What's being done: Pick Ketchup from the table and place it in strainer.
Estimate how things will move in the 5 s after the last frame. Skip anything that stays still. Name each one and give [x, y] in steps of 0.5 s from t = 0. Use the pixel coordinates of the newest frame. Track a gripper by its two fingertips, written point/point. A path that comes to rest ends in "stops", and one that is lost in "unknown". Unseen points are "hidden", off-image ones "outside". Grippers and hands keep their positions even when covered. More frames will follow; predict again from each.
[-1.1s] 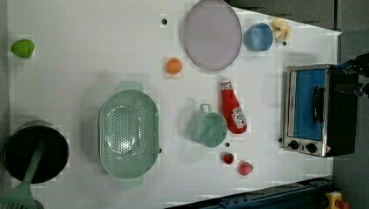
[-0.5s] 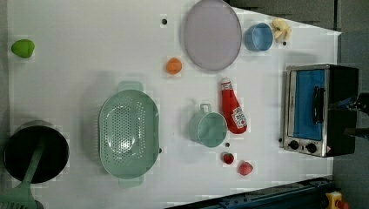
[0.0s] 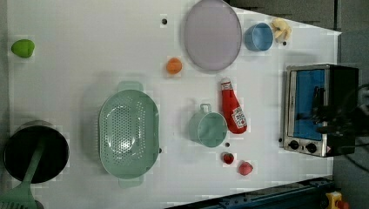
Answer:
red ketchup bottle: [234, 109] [234, 109] [234, 109] [234, 109] [232, 107] [250, 104] [271, 102] [278, 97] [225, 114] [149, 144] [134, 142]
black robot gripper: [296, 117]/[316, 130] [270, 116]/[285, 123] [246, 116]/[257, 118] [228, 117]/[241, 118] [225, 114]/[236, 115] [243, 112]/[254, 113] [264, 110]/[276, 111] [269, 107]/[284, 109] [214, 124]/[227, 126] [138, 158]/[152, 162] [124, 154]/[135, 156]

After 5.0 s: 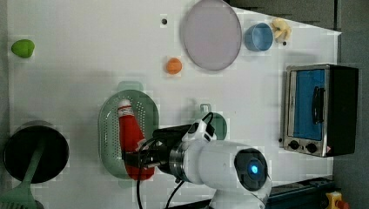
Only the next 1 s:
red ketchup bottle: [134, 142] [128, 137] [126, 136]
black robot gripper: [123, 156]/[134, 158] [139, 131]/[149, 135] [211, 83]/[232, 96]

